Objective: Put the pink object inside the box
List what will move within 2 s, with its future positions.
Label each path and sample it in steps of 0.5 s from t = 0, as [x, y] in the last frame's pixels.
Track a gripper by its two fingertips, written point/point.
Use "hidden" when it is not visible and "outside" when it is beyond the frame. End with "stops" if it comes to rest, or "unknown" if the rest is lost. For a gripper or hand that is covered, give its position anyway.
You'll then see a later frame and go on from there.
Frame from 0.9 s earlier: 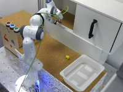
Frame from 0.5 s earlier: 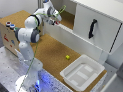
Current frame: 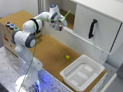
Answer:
pink object: [61, 28] [70, 36] [75, 44] [80, 52] [88, 61]
gripper: [62, 27]/[60, 26] [70, 36]/[67, 35] [76, 44]/[73, 42] [82, 51]/[79, 49] [88, 59]/[85, 58]

